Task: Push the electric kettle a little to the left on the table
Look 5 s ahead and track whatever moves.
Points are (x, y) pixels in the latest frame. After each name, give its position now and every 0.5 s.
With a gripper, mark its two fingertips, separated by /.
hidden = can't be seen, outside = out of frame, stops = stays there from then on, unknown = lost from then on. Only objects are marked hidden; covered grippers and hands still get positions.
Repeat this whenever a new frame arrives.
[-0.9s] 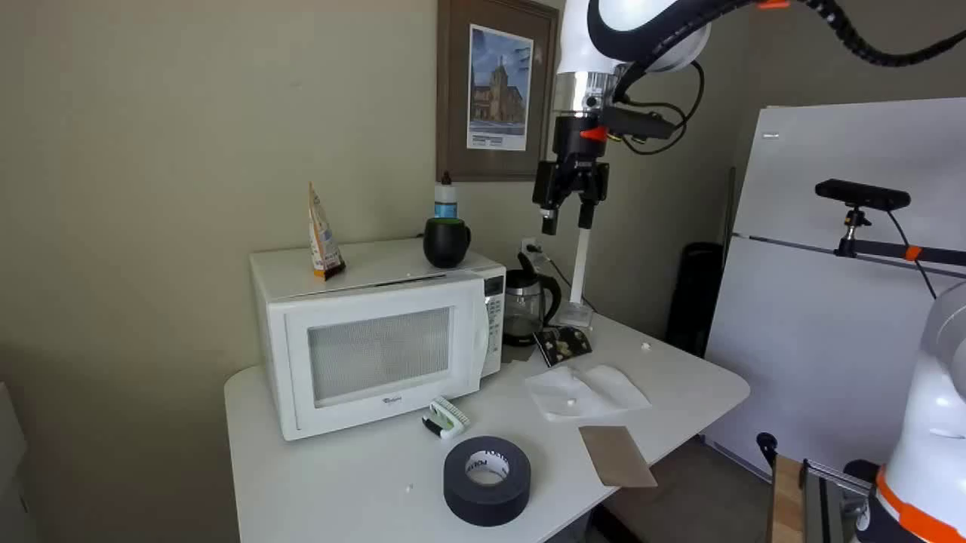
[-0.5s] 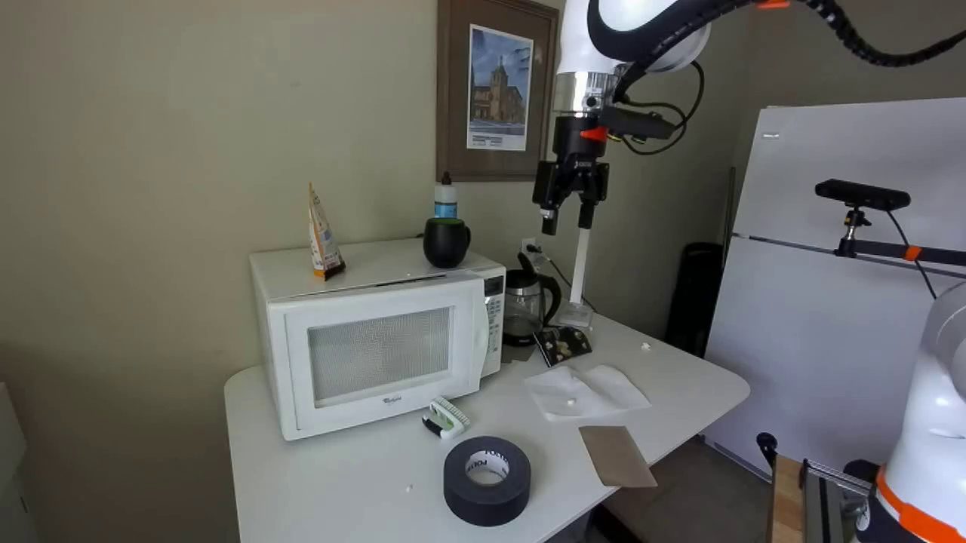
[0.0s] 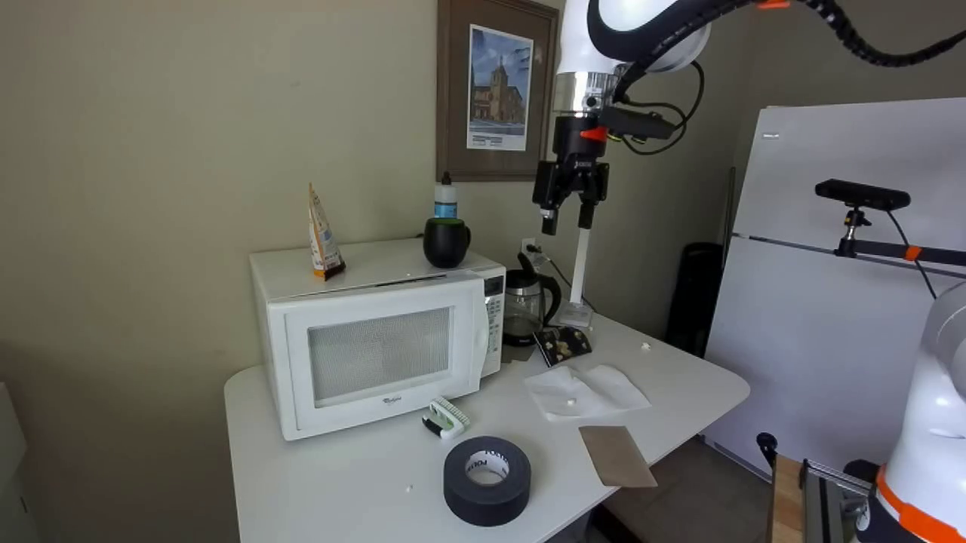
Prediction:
gripper: (584, 228)/(551, 235) (582, 228)/(550, 234) (553, 235)/(520, 231) (543, 239)/(513, 226) (571, 241)/(545, 226) (573, 245)/(547, 229) (570, 245)/(545, 229) (555, 251)/(531, 237) (556, 257)/(535, 245) (548, 261)/(541, 257) (550, 270)/(550, 269)

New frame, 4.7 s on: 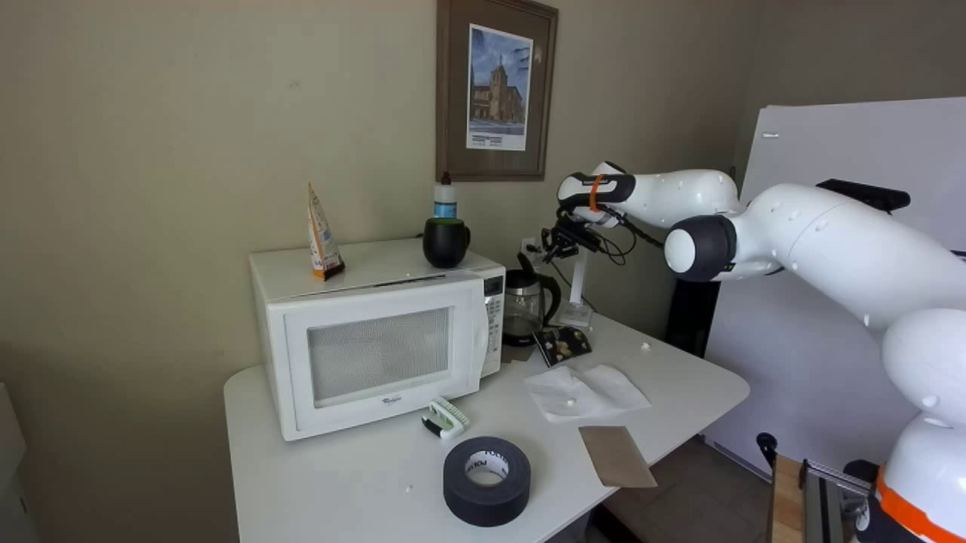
gripper: (548, 263)/(545, 262) (551, 269)/(551, 269) (556, 270)/(556, 270) (556, 273)/(556, 273) (555, 276)/(555, 276) (552, 277)/(551, 277) (555, 264)/(555, 264) (571, 252)/(571, 252) (576, 238)/(576, 238) (581, 225)/(573, 225) (586, 226)/(562, 229)

